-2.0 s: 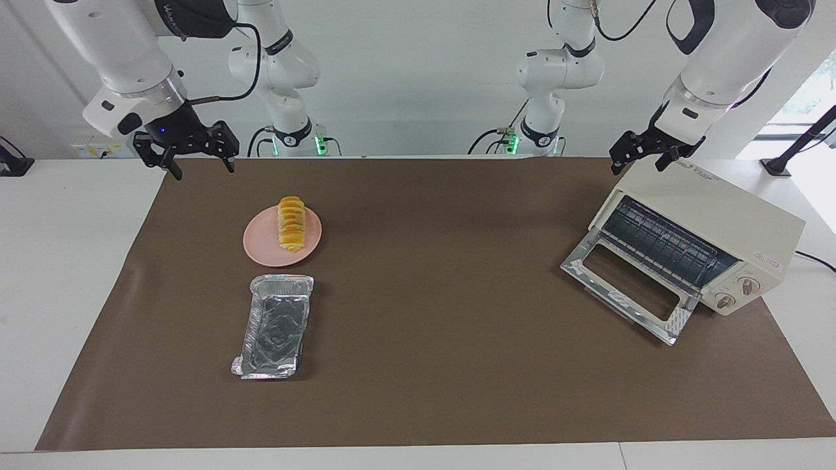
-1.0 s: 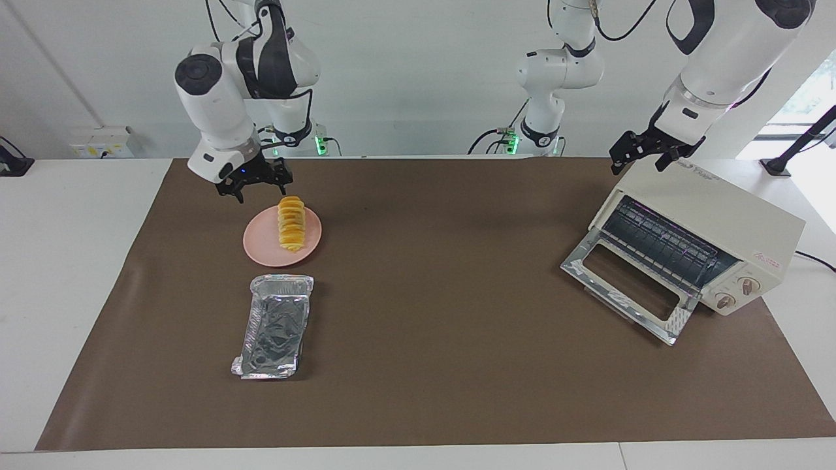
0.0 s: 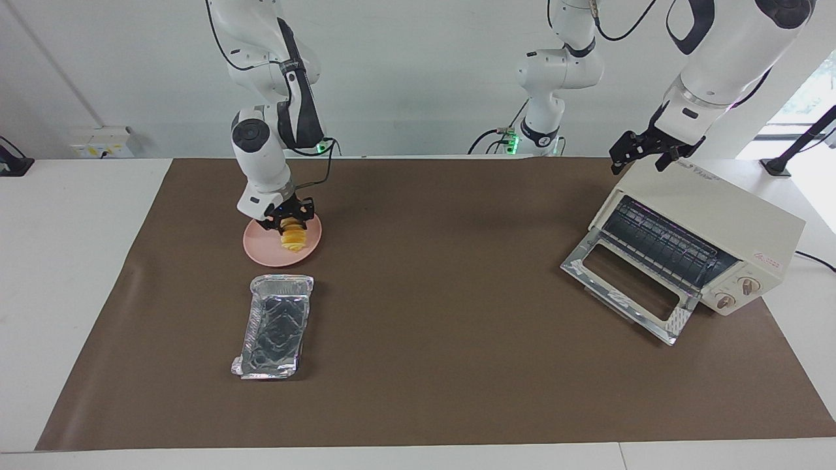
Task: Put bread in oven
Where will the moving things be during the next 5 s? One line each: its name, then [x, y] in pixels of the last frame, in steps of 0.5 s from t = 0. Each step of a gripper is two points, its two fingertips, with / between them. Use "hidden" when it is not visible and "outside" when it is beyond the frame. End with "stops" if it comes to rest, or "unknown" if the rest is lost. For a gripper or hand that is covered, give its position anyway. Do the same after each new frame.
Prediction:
yellow ridged bread loaf: [293, 225] [289, 221] [273, 249] [268, 296] [277, 324] [280, 332] [281, 332] [281, 316] [323, 284] [470, 256] [458, 263]
aluminium foil tray: [276, 326] [276, 326] [276, 326] [276, 326] [276, 326] [276, 326] [276, 326] [276, 308] [317, 275] [467, 248] [456, 255]
robot's right gripper: [282, 233]/[304, 227] [288, 229]/[292, 228] [269, 253]/[273, 252] [265, 332]/[269, 331] [270, 344]/[281, 342] [231, 335]/[273, 329] [234, 348]/[258, 343] [248, 326]/[249, 326] [360, 269]/[360, 269] [440, 268]/[441, 267] [423, 261]/[440, 260]

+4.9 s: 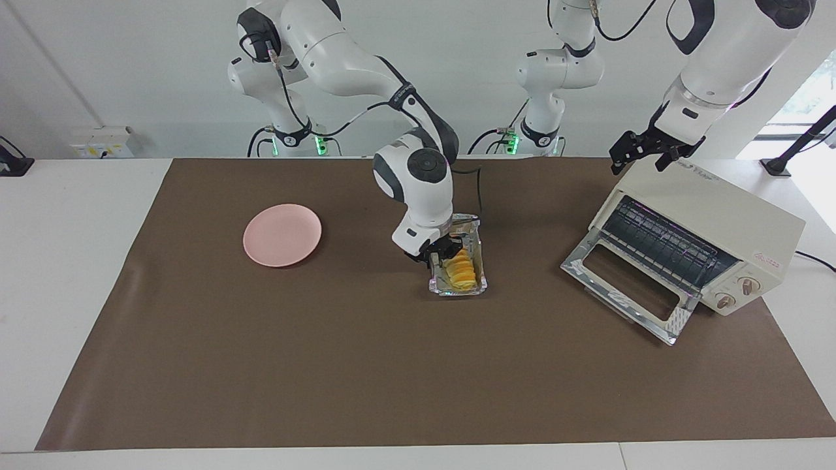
yellow ridged bread loaf: [458, 264] [456, 263] [456, 262] [456, 262] [454, 263] [452, 265] [476, 270] [602, 280] [644, 276] [666, 264] [670, 257]
aluminium foil tray: [456, 255] [456, 255] [456, 255] [456, 255] [455, 256] [453, 257] [477, 263] [602, 272] [641, 270] [667, 261] [672, 255]
robot's left gripper: [618, 171]/[659, 167] [615, 171]/[656, 167] [522, 187]/[565, 186] [416, 245]/[453, 247] [408, 249]/[437, 250] [424, 249]/[425, 249] [471, 259]/[472, 258] [582, 278]/[583, 277] [632, 275]/[632, 274] [647, 267]/[647, 266] [640, 259]/[640, 258]
robot's right gripper: [430, 267]/[438, 266] [361, 254]/[402, 251] [225, 229]/[274, 222] [211, 178]/[260, 172] [202, 175]/[250, 171] stops

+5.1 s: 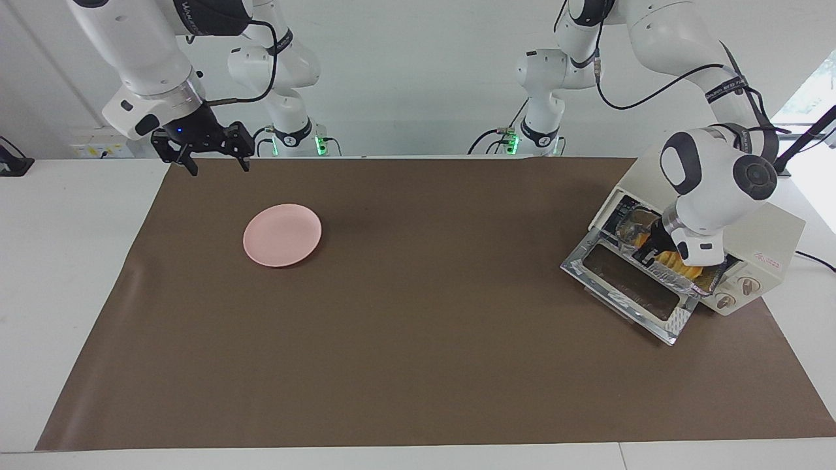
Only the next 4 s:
robot's left gripper: [640, 257]/[640, 256] [640, 254]/[640, 253] [639, 251]/[639, 251] [634, 255]/[642, 246] [650, 263]/[672, 239] [654, 184]/[695, 180] [637, 178]/[680, 180] [634, 175]/[676, 176] [629, 174]/[671, 174]

